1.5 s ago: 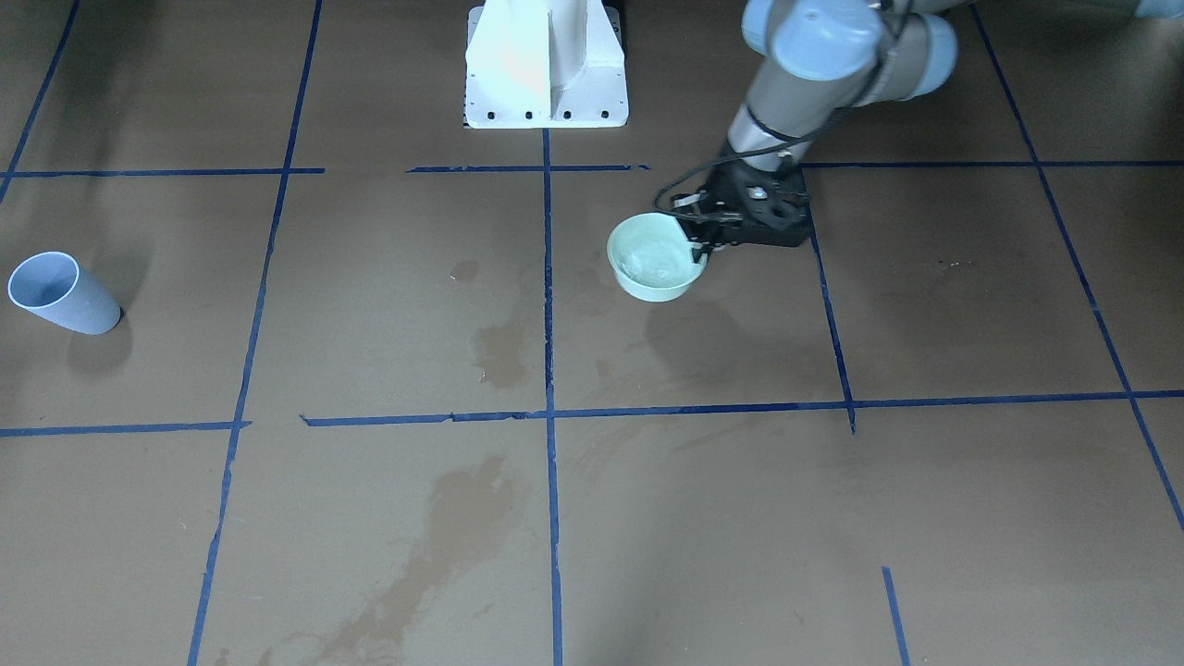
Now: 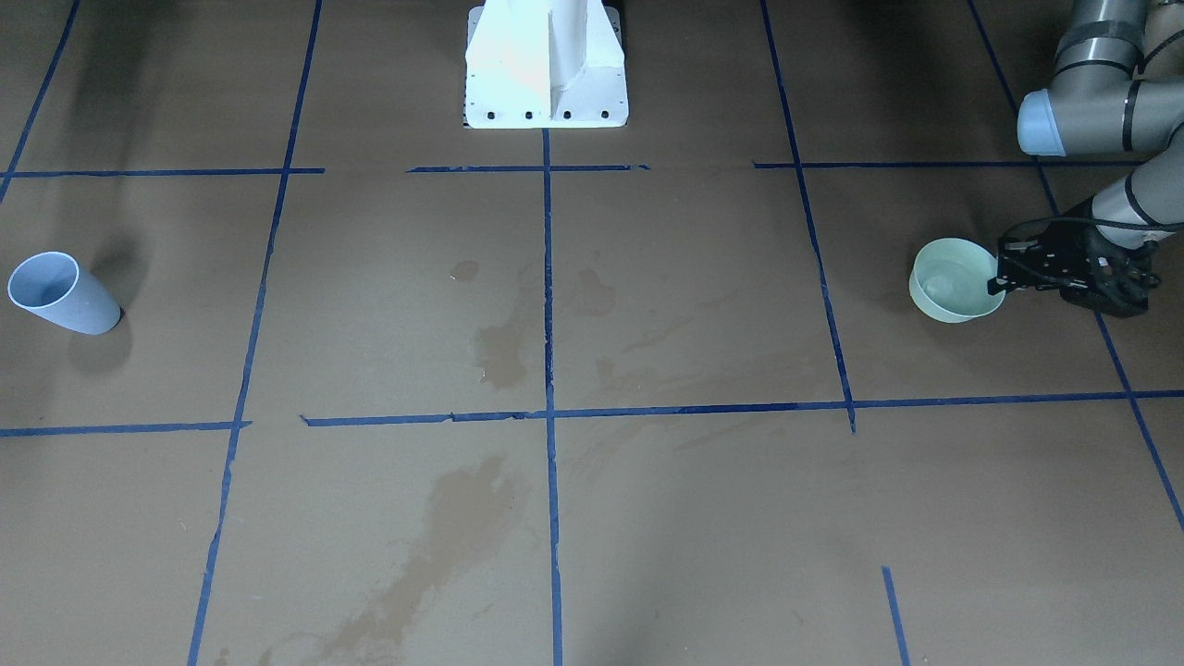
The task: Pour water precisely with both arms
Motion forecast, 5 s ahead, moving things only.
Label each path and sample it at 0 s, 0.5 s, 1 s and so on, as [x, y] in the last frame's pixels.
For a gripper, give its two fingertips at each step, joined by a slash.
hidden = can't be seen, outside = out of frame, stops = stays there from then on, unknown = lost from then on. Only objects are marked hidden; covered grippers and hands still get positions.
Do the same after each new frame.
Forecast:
robot's left gripper: [990, 289]/[989, 289] [1004, 290]/[1002, 289] [1039, 292]/[1006, 282] [1140, 297]/[1080, 285] outside/[1182, 265] outside outside outside outside stops

